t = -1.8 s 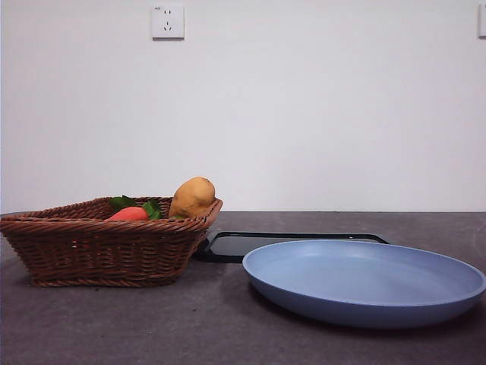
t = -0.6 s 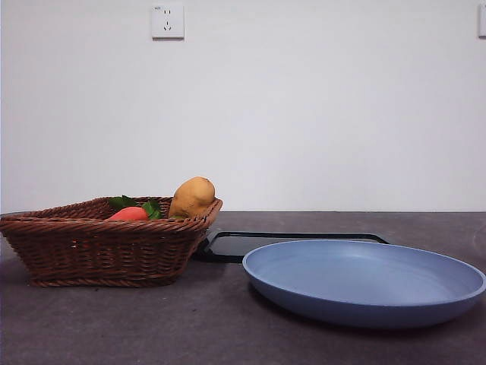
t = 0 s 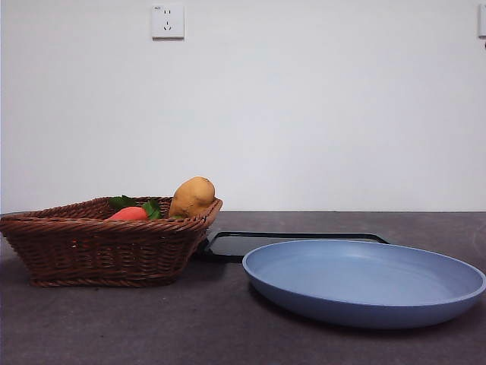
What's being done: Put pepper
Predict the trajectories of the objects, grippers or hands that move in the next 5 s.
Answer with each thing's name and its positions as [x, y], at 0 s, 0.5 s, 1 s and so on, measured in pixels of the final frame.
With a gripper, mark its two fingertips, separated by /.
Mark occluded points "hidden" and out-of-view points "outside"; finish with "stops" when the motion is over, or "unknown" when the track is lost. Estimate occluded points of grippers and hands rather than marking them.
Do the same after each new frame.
blue plate: [364, 283] [364, 283] [364, 283] [363, 283] [351, 268] [360, 181] [364, 134] [364, 130] [364, 130] [350, 173] [322, 205]
green pepper: hidden hidden hidden hidden hidden hidden hidden hidden [144, 227] [176, 133] [264, 101]
left gripper: outside outside outside outside [0, 47]/[32, 40] [87, 104]/[125, 93] [149, 196]/[185, 189] [153, 227]/[183, 223] [146, 234]/[169, 230] [197, 138]/[218, 125] [294, 100]/[317, 80]
right gripper: outside outside [421, 221]/[463, 238] [427, 251]/[453, 258] [422, 251]/[435, 252] [437, 168]/[446, 169] [443, 123]/[452, 125] [443, 119]/[452, 121] [443, 119]/[452, 121] [428, 164]/[436, 165] [401, 197]/[409, 198]

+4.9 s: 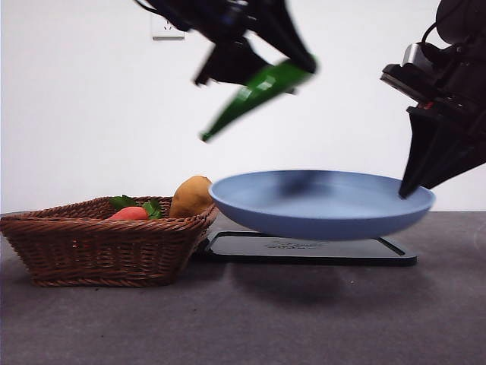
blue plate: [322, 205] [319, 205] [318, 201] [314, 187] [312, 198] [321, 233] stops
green pepper: [260, 94] [288, 157] [310, 193] [318, 179] [322, 194] [329, 229] stops
left gripper: [292, 92]/[314, 71] [309, 154]/[337, 143] [310, 155]/[341, 146] [295, 93]/[323, 74] outside outside outside outside outside outside outside
right gripper: [402, 197]/[409, 198] [399, 196]/[407, 197] [398, 193]/[406, 194] [388, 183]/[395, 185] [375, 198]/[381, 200] [379, 232]/[390, 237] [386, 161]/[404, 171] [425, 24]/[446, 33] outside outside outside

